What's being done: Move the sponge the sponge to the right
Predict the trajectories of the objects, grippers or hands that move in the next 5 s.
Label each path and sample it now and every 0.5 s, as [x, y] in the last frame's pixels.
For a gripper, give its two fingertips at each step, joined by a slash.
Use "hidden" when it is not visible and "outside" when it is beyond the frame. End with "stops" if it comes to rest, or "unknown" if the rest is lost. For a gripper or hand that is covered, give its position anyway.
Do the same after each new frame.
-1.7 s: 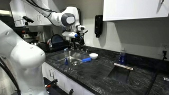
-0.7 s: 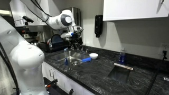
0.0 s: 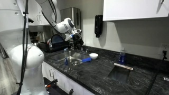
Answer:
gripper: [83, 48]/[79, 49] [82, 49]/[78, 51] [82, 50]/[78, 51] [81, 49]/[76, 51] [83, 51]/[78, 54] [84, 55]/[79, 58] [84, 56]/[80, 60] [85, 56]/[81, 60] [85, 55]/[81, 60] [83, 56]/[80, 61] [84, 58]/[81, 63]

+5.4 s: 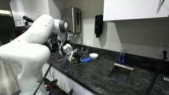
blue sponge: [86, 60] [87, 60] [87, 60] [87, 55] [87, 53] [89, 58] [87, 60] [86, 61] stops
gripper: [85, 58]/[83, 63] [86, 58]/[85, 61] [86, 59]/[86, 59] [86, 54]/[86, 55] [87, 52]/[87, 53] [89, 57]/[89, 57] [89, 57]/[88, 61] [87, 54]/[86, 60] [86, 54]/[85, 60] [88, 57]/[85, 61] [89, 59]/[85, 61]

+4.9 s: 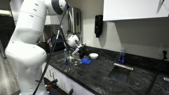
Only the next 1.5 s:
blue sponge: [86, 61] [89, 63] [90, 65] [90, 65]
gripper: [89, 58]/[85, 61] [92, 61]/[87, 63] [91, 62]/[86, 63] [89, 58]/[84, 60]

